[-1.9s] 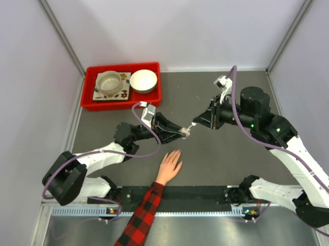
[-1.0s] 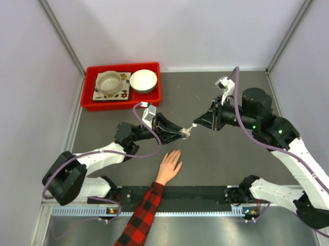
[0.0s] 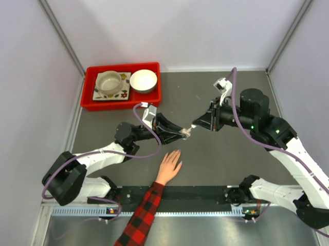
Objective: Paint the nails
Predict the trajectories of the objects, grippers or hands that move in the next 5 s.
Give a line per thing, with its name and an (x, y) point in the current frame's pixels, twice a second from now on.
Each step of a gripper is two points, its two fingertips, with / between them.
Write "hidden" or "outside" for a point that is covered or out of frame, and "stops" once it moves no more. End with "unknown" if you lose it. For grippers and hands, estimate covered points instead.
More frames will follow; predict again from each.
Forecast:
nail polish bottle: (186, 133) (186, 133) (186, 133) (185, 133) (185, 133) (184, 133) (178, 129) (176, 125) (176, 124) (176, 129) (178, 137)
white brush cap: (194, 125) (193, 126) (193, 127) (192, 128) (190, 128) (188, 128) (184, 124) (181, 120) (180, 118) (180, 122) (184, 130)
robot's left gripper: (186, 132)/(186, 135) (186, 132)/(186, 135) (186, 131)/(186, 135) (186, 131)/(186, 134) (186, 130)/(186, 133) (184, 131)/(184, 134) (180, 127)/(182, 130) (179, 119)/(181, 122) (178, 119)/(180, 122) (179, 129)/(178, 131) (180, 136)/(179, 137)
robot's right gripper: (194, 120)/(195, 120) (193, 121)/(193, 120) (194, 122)/(194, 121) (191, 123)/(192, 123) (189, 124)/(190, 123) (187, 126)/(187, 125) (183, 120)/(184, 120) (173, 113)/(183, 117) (186, 119)/(202, 116) (187, 134)/(189, 120) (184, 134)/(184, 124)

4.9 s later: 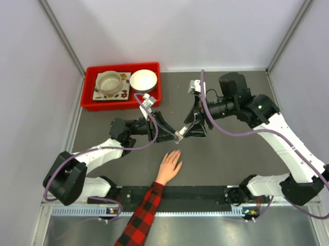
nail polish bottle: (178, 137) (178, 137) (178, 137) (178, 134) (176, 128) (176, 127) (179, 132) (180, 139) (180, 138) (178, 131) (174, 124)
white brush cap: (184, 130) (183, 130) (183, 130) (182, 128) (179, 123) (180, 122) (184, 125) (185, 132) (184, 131) (181, 125) (176, 119)
robot's left gripper: (180, 136)/(179, 137) (180, 136)/(179, 138) (180, 136)/(179, 137) (180, 132)/(180, 134) (174, 127)/(176, 130) (178, 126)/(180, 129) (182, 131)/(182, 133) (181, 139)/(180, 140) (181, 140)/(180, 141) (178, 127)/(179, 130) (177, 121)/(179, 124)
robot's right gripper: (184, 134)/(184, 123) (182, 132)/(183, 126) (182, 132)/(182, 129) (181, 128)/(181, 127) (176, 122)/(177, 122) (169, 125)/(184, 123) (185, 133)/(192, 120) (184, 138)/(187, 126) (183, 135)/(183, 134) (178, 122)/(179, 121) (168, 119)/(181, 118)

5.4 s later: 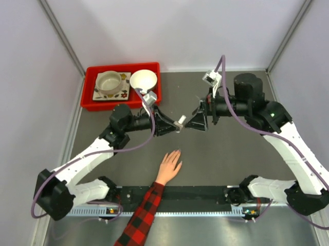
nail polish bottle: (178, 127) (179, 136) (179, 136) (181, 131) (175, 123) (180, 132) (184, 133) (183, 136) (183, 137) (184, 128) (186, 130)
white brush cap: (182, 119) (185, 129) (184, 130) (184, 125) (178, 118) (184, 128) (188, 125) (187, 129) (186, 132) (186, 123) (189, 125)
robot's left gripper: (179, 126)/(180, 128) (181, 135)/(180, 136) (181, 136)/(180, 138) (182, 131)/(182, 133) (175, 122)/(178, 124) (181, 131)/(182, 135) (186, 132)/(185, 134) (185, 136)/(184, 138) (185, 137)/(184, 139) (185, 127)/(187, 130) (187, 130)/(188, 132)
robot's right gripper: (184, 124)/(192, 113) (185, 133)/(187, 125) (183, 132)/(183, 128) (182, 125)/(183, 125) (173, 118)/(178, 118) (181, 128)/(191, 118) (187, 139)/(189, 129) (186, 135)/(188, 128) (184, 132)/(184, 131) (185, 122)/(186, 122) (182, 119)/(194, 114)

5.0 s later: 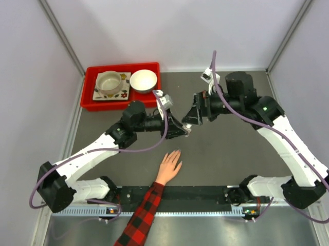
nail polish bottle: (187, 131) (185, 135) (184, 136) (179, 125) (173, 120) (179, 132) (179, 133) (179, 133) (178, 130) (178, 130) (185, 138)
white brush cap: (189, 125) (188, 129) (187, 130) (183, 120) (177, 114) (183, 125) (184, 126) (183, 127) (180, 124) (180, 125) (189, 134)
robot's left gripper: (187, 130)/(188, 132) (185, 136)/(184, 138) (185, 137)/(184, 139) (179, 123)/(181, 126) (172, 119)/(175, 121) (180, 131)/(180, 134) (181, 132)/(180, 134) (181, 133)/(180, 135) (179, 128)/(180, 130) (179, 125)/(181, 128) (185, 138)/(185, 141)
robot's right gripper: (183, 120)/(194, 114) (185, 131)/(186, 125) (185, 129)/(185, 129) (182, 117)/(182, 117) (177, 118)/(190, 113) (185, 131)/(189, 122) (184, 131)/(185, 126) (182, 128)/(183, 125) (179, 124)/(180, 123) (173, 119)/(186, 117) (186, 134)/(189, 125)

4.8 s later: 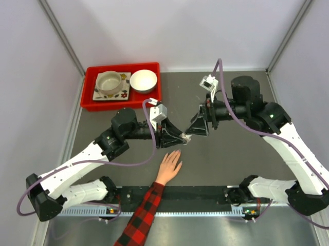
nail polish bottle: (186, 138) (184, 138) (182, 136) (183, 128) (183, 125) (183, 141) (182, 143) (182, 143) (180, 131) (178, 128) (180, 132)
white brush cap: (189, 134) (187, 132) (186, 130) (186, 123) (185, 120) (186, 135) (187, 137) (186, 137) (183, 126) (182, 122) (184, 125)
robot's left gripper: (186, 137)/(186, 140) (183, 134)/(183, 137) (183, 136)/(183, 139) (182, 123)/(184, 127) (183, 124)/(185, 127) (184, 142)/(183, 144) (184, 143)/(183, 145) (184, 143)/(183, 144) (180, 130)/(181, 133) (175, 119)/(177, 122) (182, 130)/(182, 132)
robot's right gripper: (185, 130)/(191, 121) (187, 136)/(187, 128) (184, 130)/(185, 127) (185, 119)/(185, 119) (180, 118)/(193, 113) (186, 134)/(188, 123) (185, 139)/(185, 132) (185, 138)/(185, 136) (182, 127)/(183, 127) (173, 119)/(182, 118) (186, 132)/(189, 123)

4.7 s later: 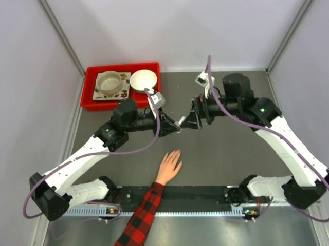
nail polish bottle: (178, 127) (181, 136) (181, 136) (179, 125) (178, 120) (180, 124) (183, 131) (188, 128) (212, 118) (216, 119) (215, 121)
white brush cap: (182, 120) (186, 129) (185, 130) (183, 120) (181, 115) (184, 117) (186, 125) (191, 122) (214, 114) hidden hidden
robot's left gripper: (179, 125)/(180, 128) (183, 135)/(183, 137) (183, 136)/(182, 138) (178, 122)/(180, 125) (177, 118)/(179, 120) (181, 124)/(182, 127) (184, 132)/(184, 134) (178, 119)/(184, 130) (147, 110)/(162, 117) (150, 116)/(164, 122) (150, 117)/(164, 123)
robot's right gripper: (181, 125)/(190, 117) (185, 133)/(186, 127) (184, 129)/(184, 129) (181, 118)/(181, 117) (179, 115)/(184, 115) (184, 124)/(189, 118) (185, 125)/(185, 123) (187, 121)/(187, 120) (215, 112)/(216, 112) (218, 113)/(219, 113) (217, 115)/(218, 115)

